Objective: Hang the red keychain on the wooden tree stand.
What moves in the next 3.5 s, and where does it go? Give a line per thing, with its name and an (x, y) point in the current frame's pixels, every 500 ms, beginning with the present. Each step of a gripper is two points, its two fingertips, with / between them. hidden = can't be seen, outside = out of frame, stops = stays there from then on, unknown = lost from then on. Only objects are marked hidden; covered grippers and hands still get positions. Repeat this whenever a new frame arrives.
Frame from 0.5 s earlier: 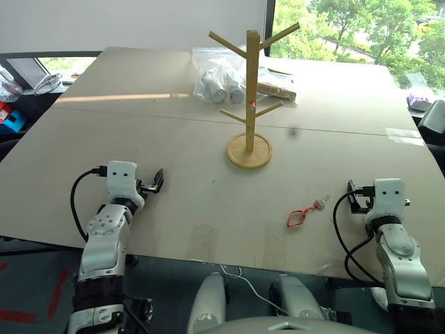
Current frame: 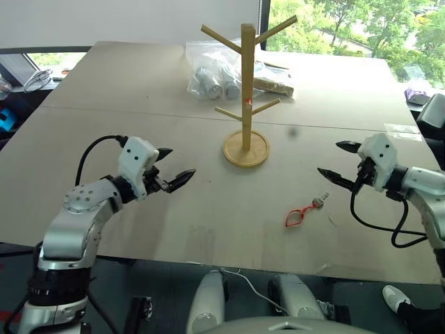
red keychain with key: (306, 211) (306, 211) (306, 211) (306, 211) (294, 195) (273, 173) (261, 129) (260, 113)
left gripper: (196, 170)/(173, 150) (213, 196)/(196, 166) (230, 223)/(218, 183) (245, 244)/(238, 196) (245, 238)/(234, 192) (238, 181)/(213, 143) (241, 156)/(211, 124) (241, 143)/(210, 112)
right gripper: (317, 168)/(335, 144) (315, 187)/(322, 164) (312, 206)/(308, 184) (307, 218)/(300, 205) (300, 196)/(297, 191) (277, 172)/(280, 167) (266, 135)/(269, 131) (267, 114)/(269, 110)

